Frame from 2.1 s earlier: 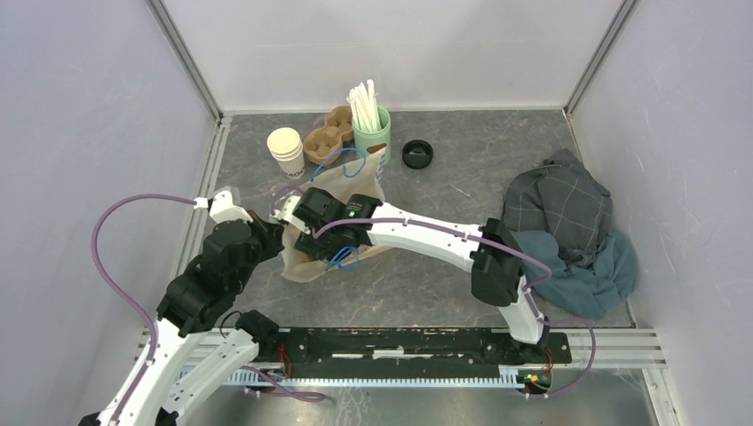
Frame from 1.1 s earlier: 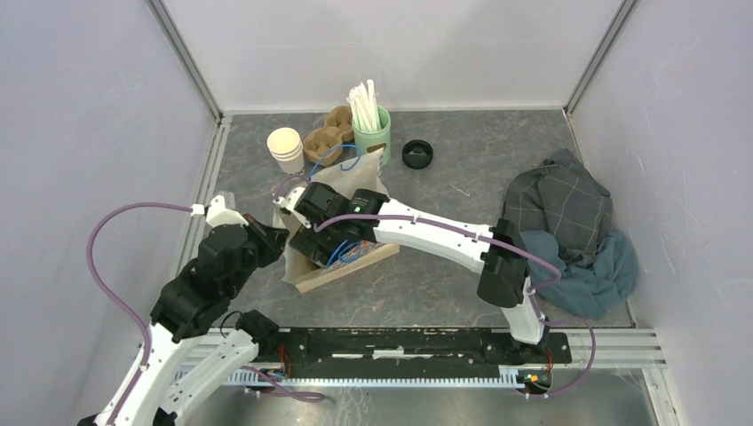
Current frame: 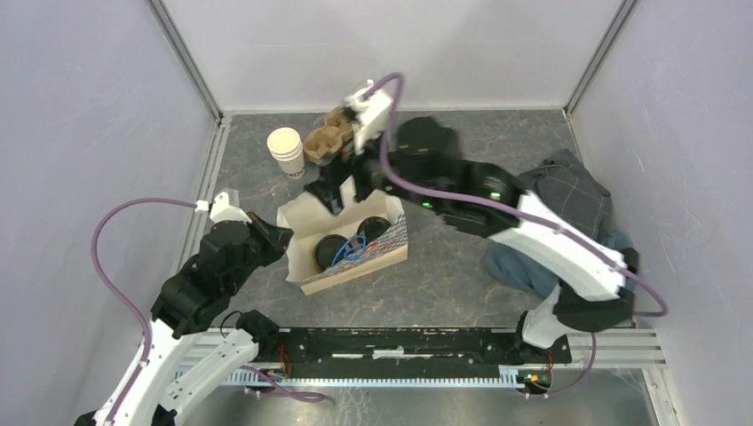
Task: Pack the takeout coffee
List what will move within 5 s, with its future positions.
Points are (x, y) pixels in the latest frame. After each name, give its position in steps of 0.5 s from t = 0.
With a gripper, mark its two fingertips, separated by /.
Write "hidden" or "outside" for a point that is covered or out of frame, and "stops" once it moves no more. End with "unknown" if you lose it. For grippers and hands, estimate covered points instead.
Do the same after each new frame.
paper bag with blue handles: (342, 232) (341, 228) (341, 228) (342, 228) (337, 228) (324, 229) stops
coffee cup with black lid: (331, 251) (328, 246) (328, 246) (328, 245) (323, 246) (310, 248) (304, 248) stops
coffee cup with black lid: (373, 231) (373, 231) (373, 231) (373, 231) (368, 232) (356, 234) (348, 234) stops
white wrapped straw: (373, 111) (373, 111) (373, 111) (373, 111) (373, 111) (373, 111) (373, 111) (373, 111) (373, 111) (373, 99) (357, 93)
robot's left gripper: (290, 230)/(290, 230) (276, 228)/(284, 223) (272, 230)/(280, 225) (280, 222)/(287, 218) (276, 215)/(276, 215) (259, 223)/(259, 223) (260, 223)/(260, 223) (264, 222)/(264, 222) (264, 222)/(264, 222) (264, 227)/(264, 227) (264, 231)/(264, 231)
robot's right gripper: (305, 181)/(338, 150) (394, 139)/(435, 119) (415, 124)/(451, 112) (396, 137)/(428, 126) (376, 117)/(402, 107) (375, 102)/(388, 98) (372, 101)/(383, 98) (371, 101)/(380, 99) (371, 101)/(375, 100) (373, 86)/(373, 86) (378, 53)/(378, 53)

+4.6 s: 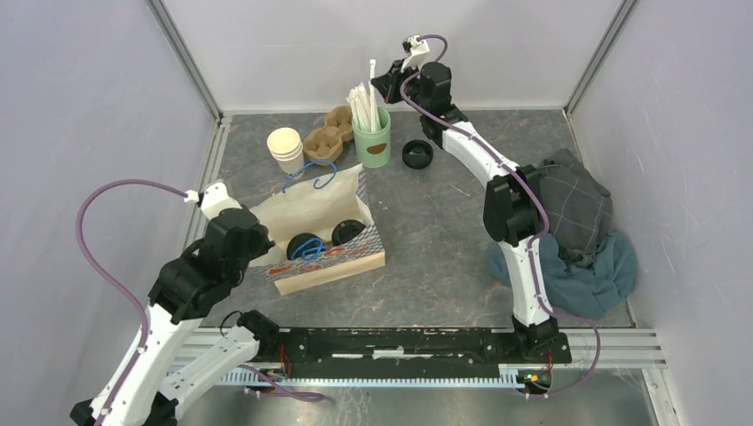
white wrapped straw: (373, 94) (352, 93) (303, 181) (292, 208) (294, 203) hidden hidden hidden hidden hidden hidden
robot's right gripper: (374, 80)/(374, 80) (367, 55)/(367, 55) (297, 178)/(297, 178) (297, 202)/(297, 202) (297, 182)/(297, 182) (301, 204)/(301, 181) (325, 139)/(349, 100) (361, 101)/(377, 91) (355, 105)/(366, 98) (358, 113)/(366, 108) (360, 113)/(366, 110)

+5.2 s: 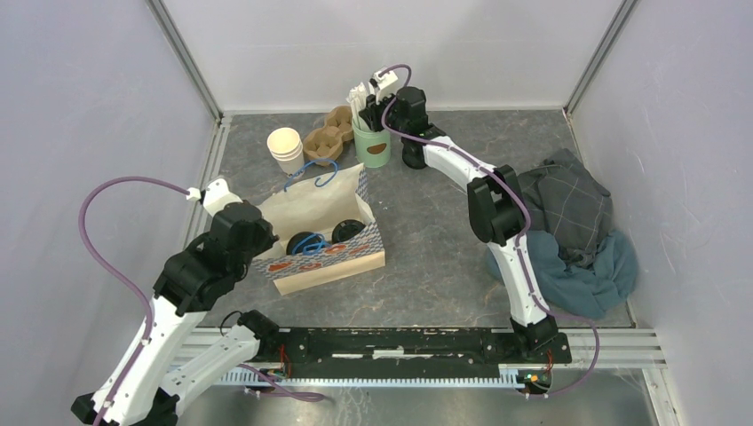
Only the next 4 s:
white wrapped straw: (367, 112) (367, 112) (368, 104) (381, 77) hidden hidden hidden hidden hidden
robot's left gripper: (269, 224)/(269, 224) (270, 224)/(270, 224) (268, 224)/(268, 224) (267, 226)/(267, 226) (268, 223)/(268, 223) (274, 221)/(274, 221) (269, 222)/(269, 222) (233, 218)/(258, 203) (162, 189)/(188, 190)
robot's right gripper: (360, 113)/(364, 110) (361, 112)/(363, 111) (363, 98)/(364, 96) (375, 68)/(375, 68) (359, 88)/(360, 87) (285, 183)/(285, 183) (312, 212)/(315, 191) (333, 181)/(357, 140) (505, 161)/(543, 138)

